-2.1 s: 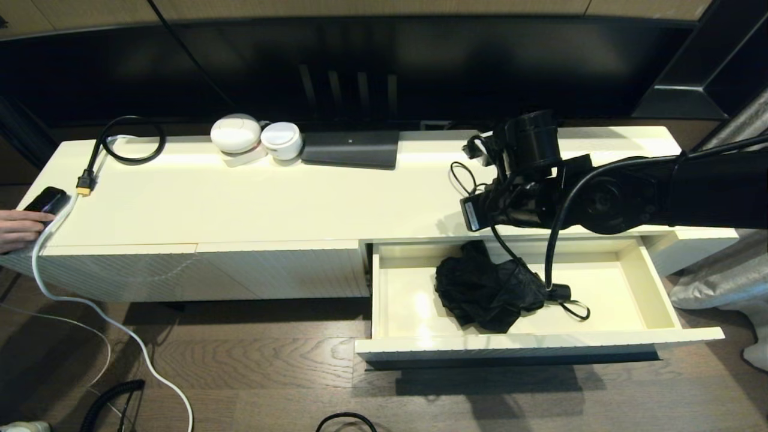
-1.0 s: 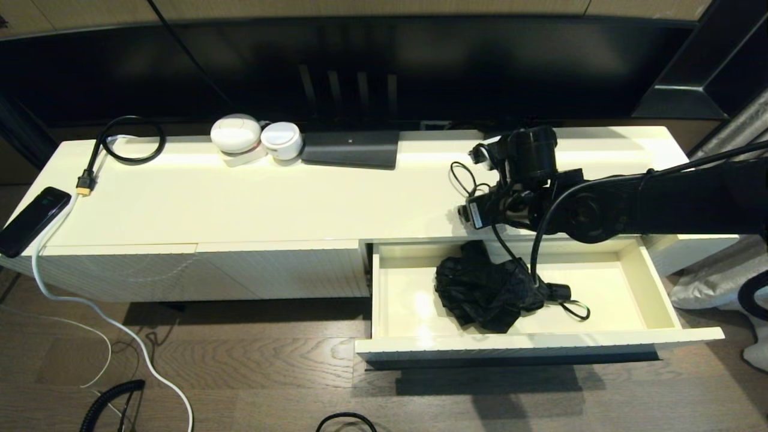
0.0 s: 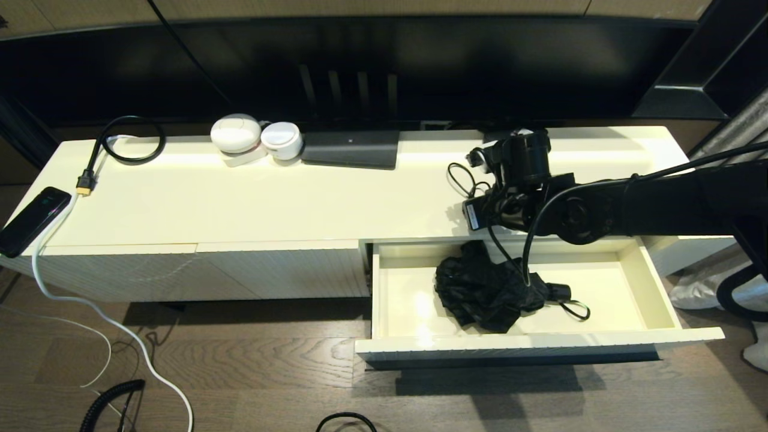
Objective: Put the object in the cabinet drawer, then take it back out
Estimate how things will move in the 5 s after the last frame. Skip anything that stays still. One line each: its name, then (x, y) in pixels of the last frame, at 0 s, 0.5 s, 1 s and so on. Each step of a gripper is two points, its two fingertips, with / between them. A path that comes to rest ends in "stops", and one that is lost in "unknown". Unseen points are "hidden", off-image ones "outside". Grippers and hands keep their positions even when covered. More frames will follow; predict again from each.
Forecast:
coiled black cable: (472, 192) (475, 190) (494, 191) (518, 248) (527, 274) (526, 280) (522, 285) stops
robot's right gripper: (464, 209)/(490, 202) (473, 204)/(481, 201) (497, 200)/(505, 197) (534, 278)/(543, 274) (543, 309)/(551, 305) (538, 304)/(547, 301) (523, 304)/(547, 295) (524, 284)/(567, 266) (565, 346)/(605, 297) (590, 415)/(603, 367) (566, 407)/(566, 406)

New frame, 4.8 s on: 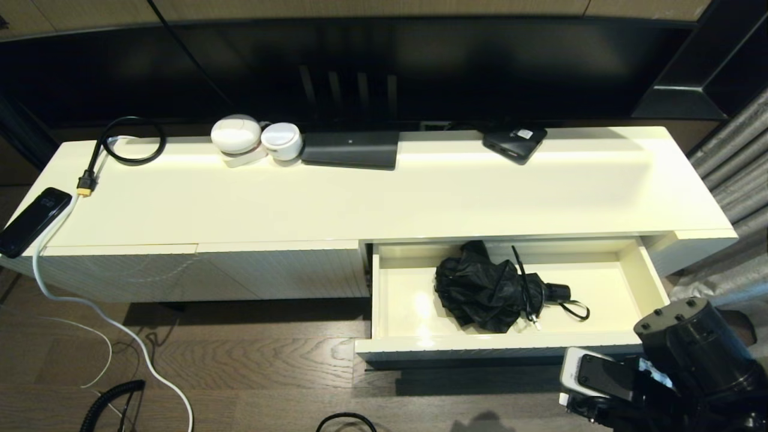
coiled black cable: (526, 287) (526, 287) (525, 283) (522, 271) (519, 254) (517, 245) hidden hidden hidden hidden hidden
cream cabinet drawer: (520, 300) (520, 300) (519, 296) (517, 284) (513, 267) (509, 252) (506, 239) (505, 231) stops
black folded umbrella: (496, 288) (496, 288) (495, 284) (492, 273) (490, 255) (487, 240) hidden hidden hidden hidden hidden
robot's right gripper: (584, 412)/(585, 408) (537, 386)/(537, 384) (523, 359)/(523, 357) (513, 338)/(513, 337) (500, 317)/(501, 316) (489, 290)/(490, 289) (487, 271)/(488, 270) (487, 255)/(488, 254) (496, 254)/(497, 253) (546, 284)/(547, 283) (592, 372)/(592, 371)

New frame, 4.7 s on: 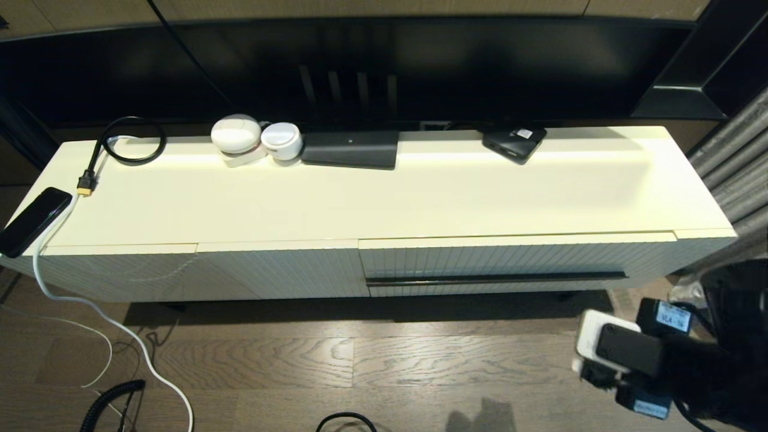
robot's right gripper: (585, 334)/(585, 332) (568, 372)/(568, 370) (504, 358)/(506, 348) (487, 369)/(493, 327) (482, 383)/(487, 329) (476, 384)/(480, 325) (480, 379)/(482, 321) (474, 362)/(476, 307) (470, 353)/(473, 301) (468, 344)/(472, 293) (468, 346)/(472, 296)

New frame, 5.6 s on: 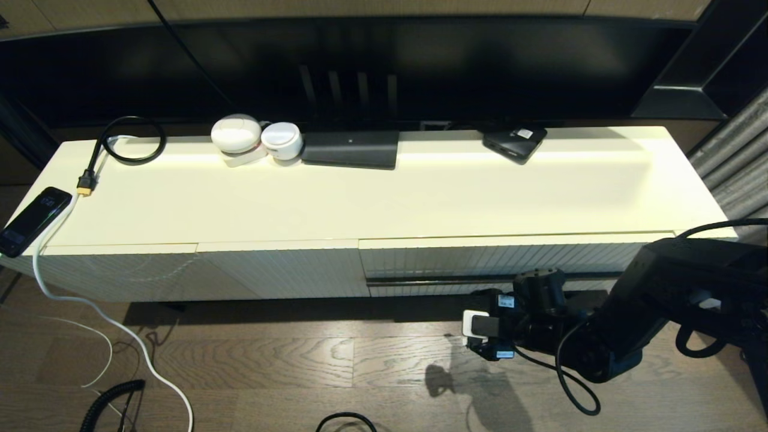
cream cabinet drawer: (504, 229) (504, 229) (504, 229) (504, 229) (504, 229) (504, 229) (505, 234) (507, 242) (509, 252) stops
black folded umbrella: hidden hidden hidden hidden hidden hidden (484, 223) (485, 230) (487, 240) stops
robot's right gripper: (469, 347)/(472, 297) (470, 349)/(474, 298) (468, 333)/(473, 282) (463, 323)/(469, 275) (464, 323)/(469, 277) (464, 328)/(469, 281) (466, 336)/(471, 289) (468, 347)/(472, 298) (473, 362)/(474, 311) (477, 369)/(479, 314) (505, 360)/(508, 305)

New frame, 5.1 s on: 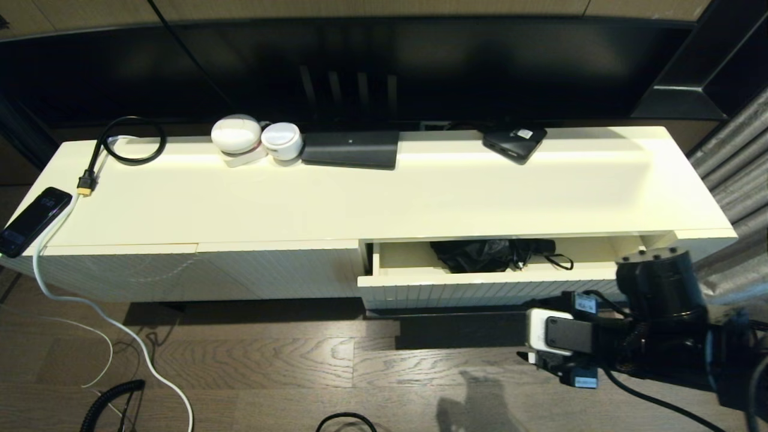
coiled black cable: (515, 244) (515, 244) (515, 244) (515, 244) hidden hidden hidden hidden (517, 260) (518, 265) (520, 272)
cream cabinet drawer: (510, 254) (510, 254) (510, 254) (510, 254) (510, 254) (510, 254) (510, 256) (512, 262) (513, 268) (515, 275) (517, 282)
black folded umbrella: (487, 242) (487, 242) (487, 242) (487, 242) (487, 242) (487, 242) (487, 244) (488, 252) (489, 259) (490, 265) (491, 272)
robot's right gripper: (523, 357)/(526, 310) (634, 358)/(634, 356) (581, 301)/(581, 300) (542, 279)/(543, 277) (530, 271)/(530, 270) (522, 263)/(522, 261) (520, 269)/(520, 268) (521, 276)/(521, 275) (525, 289)/(525, 288) (533, 304)/(533, 302) (535, 318)/(535, 317)

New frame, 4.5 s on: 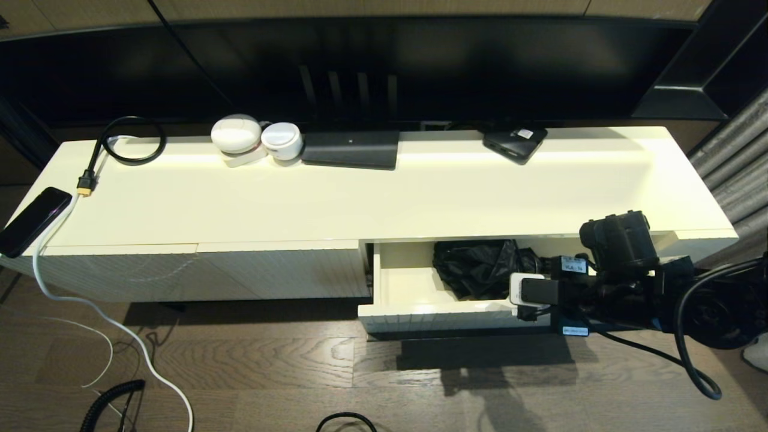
robot's right gripper: (534, 305)/(534, 304) (535, 320)/(535, 318) (537, 334)/(537, 333) (543, 345)/(543, 343) (552, 299)/(552, 298) (600, 292)/(601, 291) (566, 297)/(570, 291) (527, 314)/(552, 286) (533, 311)/(567, 276) (527, 300)/(565, 266) (522, 291)/(563, 259)

